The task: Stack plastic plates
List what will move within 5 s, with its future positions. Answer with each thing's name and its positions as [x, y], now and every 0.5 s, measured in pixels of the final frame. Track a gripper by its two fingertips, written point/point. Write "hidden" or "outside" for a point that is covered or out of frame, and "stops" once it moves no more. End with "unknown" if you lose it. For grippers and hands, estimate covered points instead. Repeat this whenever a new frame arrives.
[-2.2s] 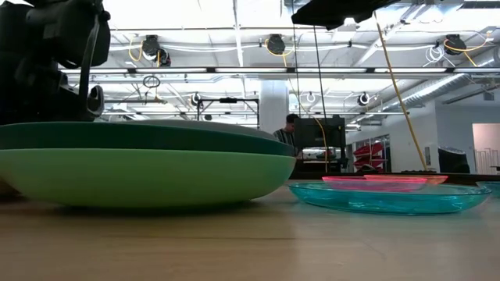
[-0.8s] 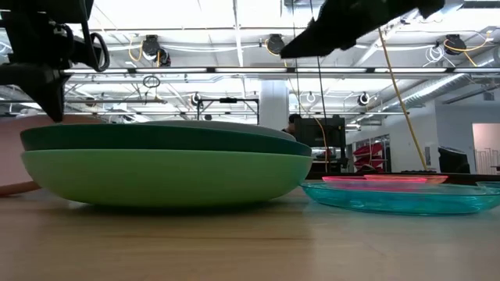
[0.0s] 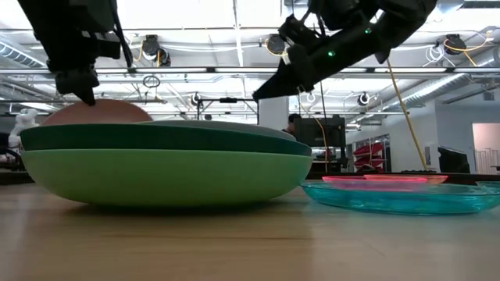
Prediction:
grey plate: [204, 142] [204, 142] [204, 142] [204, 142] [204, 142] [204, 142] [204, 142] [204, 142] [199, 140] [195, 138] [195, 138]
opaque dusty pink plate: [96, 138] [131, 111] [164, 91] [198, 72] [203, 69] [209, 66] [225, 76] [238, 92] [231, 121] [206, 133] [194, 131]
robot's left gripper: [92, 103]/[92, 104] [116, 78]/[117, 79] [156, 38]/[157, 38] [166, 41]/[167, 41] [171, 36]/[172, 36] [172, 36]/[178, 37] [157, 24]/[162, 26] [144, 30]/[149, 32] [140, 13]/[145, 13] stops
robot's right gripper: [255, 95]/[257, 96] [244, 64]/[248, 67] [237, 37]/[242, 46] [236, 38]/[240, 47] [238, 49]/[241, 54] [242, 58]/[242, 60] [255, 81]/[255, 82] [257, 82]/[259, 87] [254, 74]/[262, 89] [261, 83]/[271, 99] [353, 135]/[366, 138]

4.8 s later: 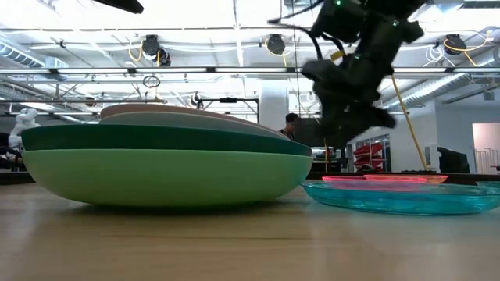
translucent pink plate: [374, 184] [374, 184] [374, 184] [362, 176] [305, 133] [248, 91] [218, 93] hidden hidden hidden hidden
translucent teal plate: [405, 197] [405, 197] [405, 197] [405, 197] [405, 197] [405, 197] [405, 197] [405, 197] [405, 197] [405, 197] [414, 173]
robot's left gripper: [138, 11]/[142, 11] [139, 10]/[143, 11] [139, 11]/[143, 12] [139, 11]/[143, 12] [138, 9]/[142, 10] outside outside outside outside outside outside
robot's right gripper: [316, 139]/[330, 147] [342, 141]/[354, 143] [346, 184]/[357, 182] [344, 186]/[352, 184] [337, 165]/[338, 165] [264, 77]/[264, 77] [228, 60]/[228, 60] [234, 71]/[237, 77] [332, 99]/[328, 103] [351, 118]/[347, 121] [383, 172]/[381, 174]

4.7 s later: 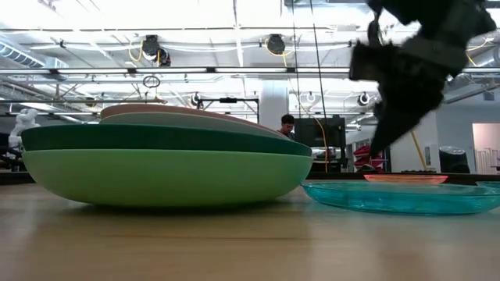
translucent teal plate: [405, 197] [420, 157] [447, 188] [423, 199] [405, 164] [361, 83] [274, 94] [232, 82] [213, 98] hidden hidden
robot's right gripper: [370, 146]/[368, 151] [383, 186]/[381, 187] [382, 188]/[381, 190] [376, 186]/[376, 186] [378, 139]/[378, 139] [346, 81]/[346, 81] [274, 101]/[274, 101] [273, 113]/[274, 113] [247, 94]/[247, 95] [246, 113]/[249, 116] [267, 95]/[278, 106]

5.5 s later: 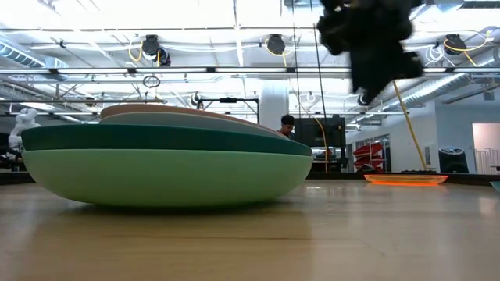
translucent teal plate: [498, 188] [498, 188] [498, 188] [498, 188] [498, 179] [494, 169] [375, 130] [272, 101] [232, 112] hidden hidden
robot's right gripper: [350, 92]/[361, 103] outside outside outside outside outside [373, 88]/[373, 88] [290, 70]/[290, 70] [268, 86]/[268, 86] [273, 135]/[271, 134] [279, 132]/[266, 125]

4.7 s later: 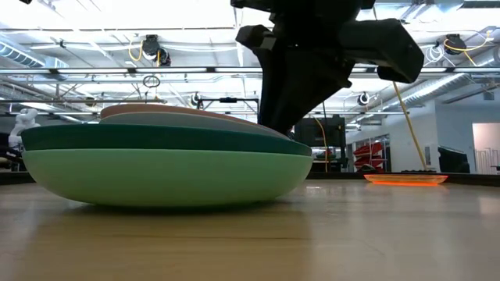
translucent orange plate: [405, 180] [405, 180] [405, 180] [405, 180] [405, 180] [405, 180] [400, 178] [354, 146] [298, 106] [250, 91] [220, 112]
robot's left gripper: outside outside outside [125, 2]/outside [145, 24]/[154, 23] [149, 29]/[157, 30] [147, 28]/[156, 28] [140, 20]/[148, 16] [139, 17]/[146, 13] [136, 27]/[141, 22] [84, 27]/[71, 13]
robot's right gripper: [273, 135]/[267, 131] [282, 110]/[267, 104] [318, 114]/[305, 109] [331, 117]/[331, 115] [376, 163]/[383, 161] [370, 173]/[378, 169] [368, 180]/[371, 178] [361, 160]/[361, 160] [302, 92]/[302, 92] [279, 52]/[279, 52] [244, 106]/[243, 106]

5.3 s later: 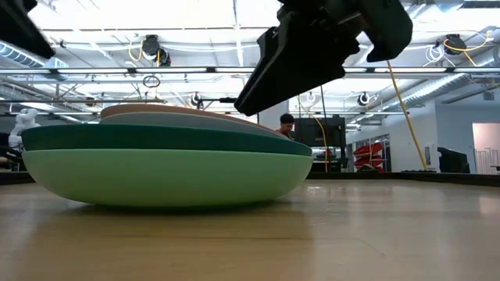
light green plate: [166, 176] [166, 176] [179, 175] [192, 174] stops
dark green plate: [166, 155] [166, 155] [179, 158] [191, 161] stops
grey plate: [195, 138] [195, 138] [201, 145] [208, 151] stops
opaque dusty pink plate: [194, 131] [194, 131] [199, 139] [205, 146] stops
robot's left gripper: [52, 49]/[28, 34] outside [36, 155]/[36, 155] [112, 134]/[112, 134] [147, 53]/[147, 53] [137, 46]/[137, 46] [116, 45]/[116, 45] [115, 64]/[115, 64] [116, 68]/[116, 68] stops
robot's right gripper: [244, 110]/[240, 109] [289, 25]/[273, 45] [319, 151]/[318, 152] [273, 152]/[273, 152] [273, 141]/[273, 141] [303, 75]/[303, 75] [354, 52]/[354, 52] [380, 70]/[380, 70] [400, 43]/[400, 43] [403, 74]/[402, 74] [403, 76]/[402, 76]

